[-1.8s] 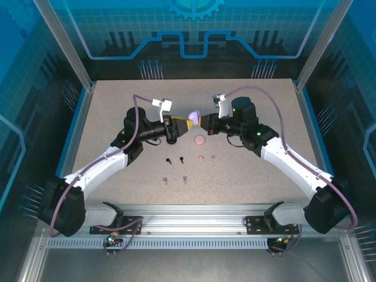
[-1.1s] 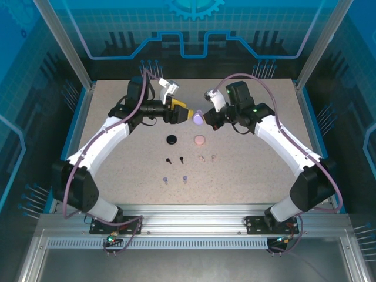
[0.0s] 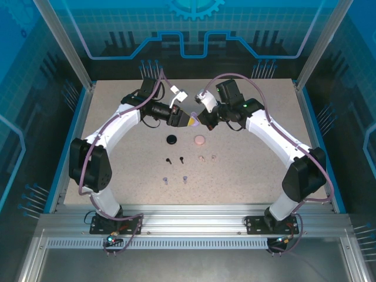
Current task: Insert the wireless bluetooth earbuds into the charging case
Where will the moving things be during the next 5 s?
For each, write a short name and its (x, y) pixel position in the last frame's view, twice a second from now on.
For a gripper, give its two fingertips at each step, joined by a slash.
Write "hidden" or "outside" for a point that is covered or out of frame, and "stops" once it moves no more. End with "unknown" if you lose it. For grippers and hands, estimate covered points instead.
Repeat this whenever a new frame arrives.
purple charging case: (194, 119) (193, 119) (193, 118) (191, 119) (175, 117) (155, 107) (139, 99) (133, 97) stops
robot's left gripper: (191, 120)/(194, 123) (192, 123)/(194, 124) (194, 123)/(195, 124) (191, 126)/(192, 127) (178, 121)/(180, 123) (156, 108)/(159, 109) (140, 102)/(144, 102) (136, 101)/(140, 101) (136, 101)/(139, 101) (136, 101)/(140, 101) (139, 102)/(142, 102)
robot's right gripper: (199, 118)/(199, 118) (198, 117)/(198, 117) (197, 117)/(197, 117) (202, 111)/(208, 106) (195, 133)/(204, 128) (176, 171)/(186, 166) (162, 180)/(171, 176) (163, 181)/(170, 178) (163, 180)/(168, 178) (164, 179)/(167, 178) (168, 173)/(170, 172)

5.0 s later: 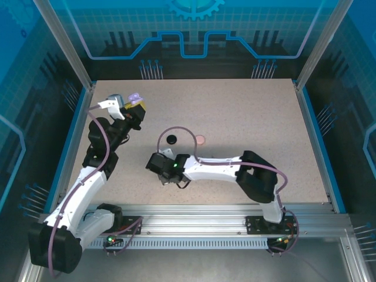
purple charging case: (135, 99) (148, 105) (161, 112) (175, 119) stops
robot's left gripper: (138, 102)/(142, 102) (148, 114)/(152, 116) (167, 123)/(171, 125) (176, 120)/(179, 124) (178, 119)/(181, 123) (179, 120)/(182, 124) (179, 119)/(183, 123) (180, 120)/(183, 124) (179, 119)/(182, 123) (179, 118)/(182, 122) (177, 117)/(181, 121)
robot's right gripper: (168, 173)/(170, 172) (182, 137)/(185, 136) (193, 119)/(196, 119) (185, 109)/(187, 107) (176, 117)/(178, 115) (177, 113)/(179, 112) (177, 114)/(178, 113) (178, 116)/(178, 115) (174, 119)/(176, 117) (175, 119)/(188, 109) (204, 135)/(219, 132)

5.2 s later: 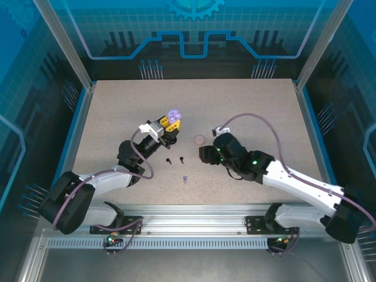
purple charging case: (174, 116) (165, 113) (160, 110) (155, 108) (155, 108) (155, 108) (157, 109) (162, 113) (169, 118) (174, 119) (175, 119)
purple earbud: (172, 116) (163, 113) (157, 111) (153, 109) (153, 109) (153, 109) (154, 110) (160, 113) (167, 118) (171, 119) (172, 119)
robot's left gripper: (176, 117)/(179, 120) (167, 114)/(171, 117) (160, 110)/(164, 112) (157, 109)/(161, 111) (157, 109)/(161, 111) (157, 109)/(161, 111) (159, 110)/(163, 112) (164, 113)/(168, 116) (173, 120)/(177, 123) (178, 120)/(181, 124) (179, 120)/(182, 124)
robot's right gripper: (203, 149)/(217, 147) (189, 172)/(203, 170) (182, 175)/(192, 174) (182, 176)/(190, 176) (182, 176)/(188, 176) (184, 176)/(188, 176) (188, 175)/(190, 175) (193, 146)/(195, 146) (194, 113)/(196, 113) (181, 107)/(184, 106) (176, 111)/(178, 111)

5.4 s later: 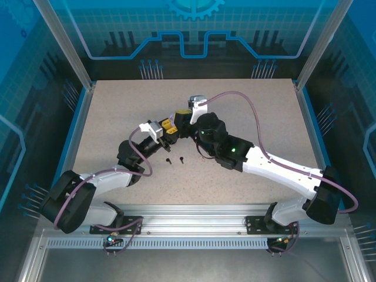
purple charging case: (175, 119) (176, 119) (175, 119) (176, 119) (180, 121) (182, 123) (184, 124) (179, 122) (167, 116) hidden hidden
purple earbud: (173, 119) (173, 119) (173, 119) (174, 120) (177, 121) (180, 122) (182, 123) hidden hidden hidden hidden
robot's left gripper: (179, 120)/(182, 124) (179, 121)/(182, 124) (178, 120)/(182, 124) (178, 120)/(181, 123) (182, 123)/(185, 126) (185, 123)/(188, 127) (188, 126)/(190, 130) (185, 123)/(188, 126) (160, 120)/(162, 120) (153, 132)/(155, 130) (154, 148)/(156, 146)
robot's right gripper: (177, 113)/(178, 113) (178, 114)/(179, 114) (175, 116)/(182, 115) (186, 102)/(200, 101) (179, 98)/(191, 97) (181, 109)/(184, 109) (187, 116)/(188, 116) (205, 116)/(211, 116) (205, 136)/(215, 136) (196, 139)/(207, 138) (197, 140)/(211, 139)

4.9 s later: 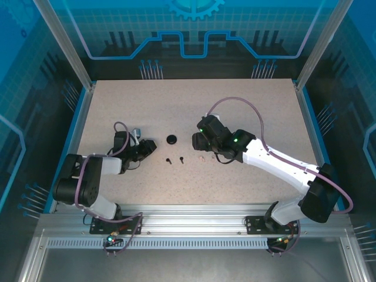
robot's left gripper: (154, 147)/(156, 145) (149, 147)/(152, 144) (144, 146)/(148, 143) (140, 127)/(144, 123) (143, 115)/(147, 113) (143, 111)/(148, 109) (146, 111)/(151, 109) (148, 110)/(153, 109) (156, 114)/(161, 113) (168, 125)/(174, 125) (178, 131)/(183, 132)
robot's right gripper: (197, 140)/(210, 139) (198, 140)/(214, 140) (200, 139)/(216, 138) (197, 138)/(213, 134) (191, 138)/(205, 131) (192, 141)/(204, 134) (194, 143)/(205, 137) (194, 143)/(202, 139) (195, 144)/(203, 141) (202, 139)/(210, 137) (205, 122)/(214, 124)

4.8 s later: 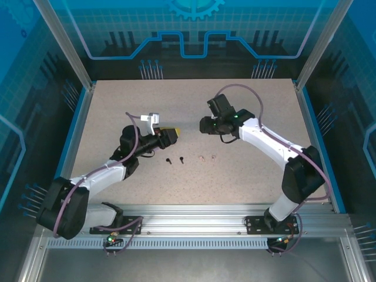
pink charging case: hidden hidden hidden hidden hidden hidden hidden (193, 117) (186, 113) (189, 117) (192, 121)
robot's left gripper: (175, 129)/(179, 130) (184, 132)/(188, 134) (192, 127)/(195, 131) (195, 125)/(197, 128) (195, 123)/(197, 125) (195, 121)/(198, 123) (195, 120)/(197, 122) (194, 120)/(196, 121) (187, 116)/(188, 118) (187, 117)/(188, 118) (191, 124)/(192, 125)
robot's right gripper: (204, 127)/(213, 127) (202, 118)/(211, 122) (198, 117)/(206, 122) (195, 116)/(202, 120) (192, 114)/(200, 119) (192, 114)/(199, 120) (191, 114)/(198, 119) (196, 108)/(208, 117) (207, 114)/(222, 118) (207, 118)/(221, 113) (201, 123)/(213, 117)

